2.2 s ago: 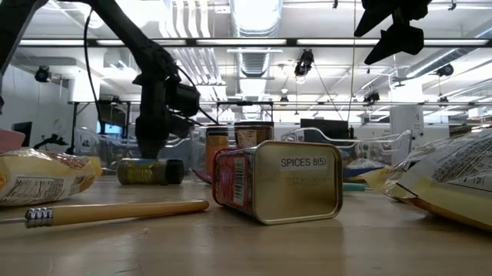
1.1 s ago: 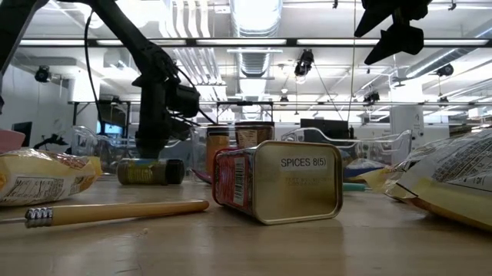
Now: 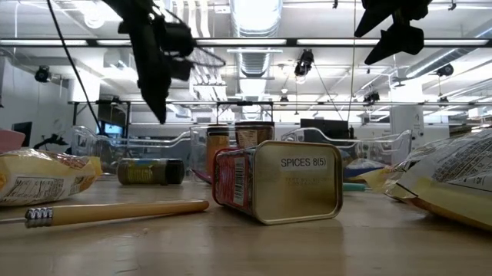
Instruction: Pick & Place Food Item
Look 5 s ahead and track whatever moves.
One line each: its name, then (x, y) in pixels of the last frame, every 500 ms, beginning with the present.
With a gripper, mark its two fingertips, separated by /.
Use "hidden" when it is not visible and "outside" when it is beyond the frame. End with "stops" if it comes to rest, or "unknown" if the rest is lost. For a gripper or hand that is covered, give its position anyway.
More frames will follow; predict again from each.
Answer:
green spice jar with black lid: (151, 172) (151, 172) (151, 172) (151, 172) (151, 172) (151, 172) (153, 172) (155, 172) (146, 165) (186, 106) (226, 48)
robot's left gripper: (163, 122)/(164, 118) (179, 114)/(173, 108) (174, 140)/(163, 139) (148, 163)/(134, 166) (150, 175)/(138, 181) (149, 177)/(141, 180) (152, 176)/(143, 179) (152, 176)/(145, 179) (145, 167)/(138, 168) (173, 109)/(170, 101) (224, 56)/(225, 44)
robot's right gripper: (357, 39)/(366, 64) (357, 38)/(366, 64) (357, 38)/(366, 64) (357, 38)/(366, 64) (357, 38)/(366, 64) (357, 38)/(366, 64) (357, 38)/(366, 64) (357, 38)/(366, 64) (357, 38)/(366, 64) (339, 10)/(343, 42) outside/(309, 24)

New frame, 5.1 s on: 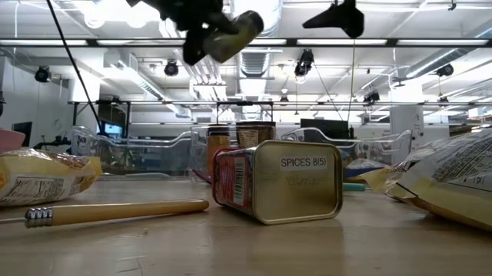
green spice jar with black lid: (234, 36) (240, 23) (247, 10) (252, 0) (248, 3) (242, 6) (241, 8) (241, 10) (241, 11) (246, 11) (251, 11)
robot's left gripper: (235, 45)/(237, 32) (256, 15)/(258, 1) outside outside outside (247, 10)/outside (245, 13)/outside (244, 15)/outside (244, 16)/outside (244, 17)/outside (245, 25)/outside
robot's right gripper: outside/(302, 26) outside/(276, 4) outside outside outside outside/(275, 2) outside/(260, 2) outside/(254, 13) outside/(255, 6) outside/(256, 6) outside/(263, 8)

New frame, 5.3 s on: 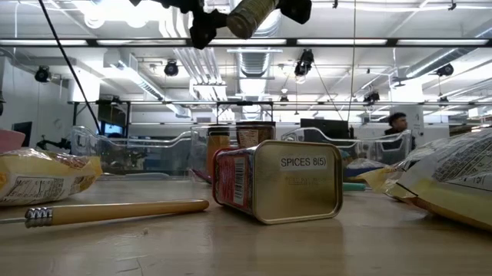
green spice jar with black lid: (254, 11) (263, 42) (265, 81) (262, 120) (260, 133) hidden hidden hidden hidden hidden hidden
robot's left gripper: (239, 20)/outside (219, 13)/outside (219, 14)/outside (215, 19)/outside (215, 19)/outside (215, 19)/outside (215, 21)/outside (213, 24)/outside (210, 28)/outside (219, 37)/(219, 8) (224, 45)/(223, 17)
robot's right gripper: outside/(267, 6) (268, 19)/(272, 35) (264, 65)/(270, 75) (263, 101)/(269, 106) (258, 117)/(262, 120) (258, 135)/(261, 138) (259, 138)/(263, 142) (257, 119)/(263, 125) (281, 72)/(288, 86) (319, 69)/(331, 89) (342, 122)/(361, 136)

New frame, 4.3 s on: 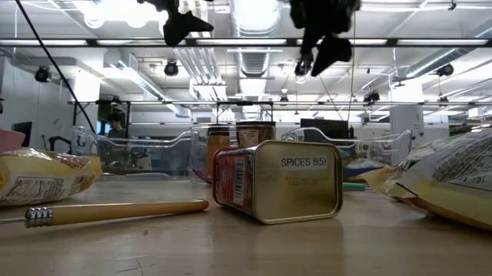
spoon with teal handle: (329, 186) (329, 186) (329, 186) (330, 187) (332, 187) (335, 188) (335, 184) (326, 154) (305, 90) (302, 65) (292, 58)
robot's left gripper: (213, 30)/(213, 1) (223, 45)/(223, 16) (223, 45)/(223, 17) (222, 41)/(220, 10) (222, 39)/(218, 8) (222, 39)/(218, 7) (222, 39)/(217, 8) (213, 45)/(211, 12) (214, 50)/(215, 16) (238, 57)/(247, 21) (249, 49)/(256, 12)
robot's right gripper: (304, 55)/(313, 76) (338, 99)/(355, 117) (343, 160)/(357, 165) (338, 189)/(352, 190) (341, 196)/(356, 196) (349, 202)/(357, 201) (349, 195)/(351, 195) (341, 164)/(342, 165) (301, 86)/(302, 87) (291, 62)/(292, 63) (285, 62)/(286, 63)

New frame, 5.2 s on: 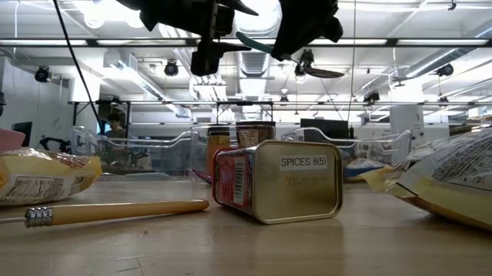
spoon with teal handle: (288, 57) (289, 48) (291, 40) (289, 47) (268, 54) (226, 66) (180, 84) (155, 110) (153, 138) (151, 151) (149, 158)
robot's left gripper: (250, 48)/(256, 14) (252, 43)/(254, 35) (253, 40)/(255, 33) (253, 40)/(254, 33) (243, 43)/(245, 37) (205, 66)/(207, 62) (156, 71)/(159, 68) (131, 92)/(135, 90) (135, 121)/(139, 119) (123, 140)/(128, 139) (123, 154)/(127, 153)
robot's right gripper: (277, 58)/(278, 59) (276, 57)/(278, 58) (274, 55)/(278, 58) (270, 54)/(280, 61) (278, 27)/(289, 37) outside/(316, 8) (330, 7)/(338, 15) (335, 12)/(343, 18) stops

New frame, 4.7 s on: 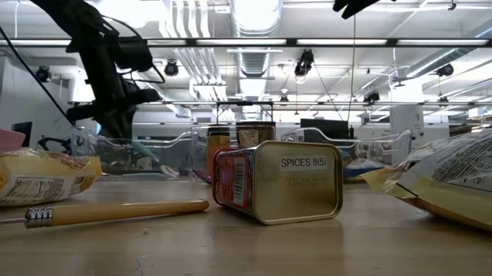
spoon with teal handle: (148, 154) (150, 160) (150, 162) (151, 164) (152, 166) (152, 167) (150, 169) (148, 172) stops
robot's left gripper: (124, 144)/(128, 143) (123, 156)/(127, 156) (114, 163)/(117, 163) (119, 163)/(122, 164) (117, 173)/(119, 173) (116, 174)/(120, 174) (116, 174)/(119, 174) (115, 173)/(123, 174) (120, 165)/(130, 165) (146, 124)/(155, 120) (159, 103)/(158, 94)

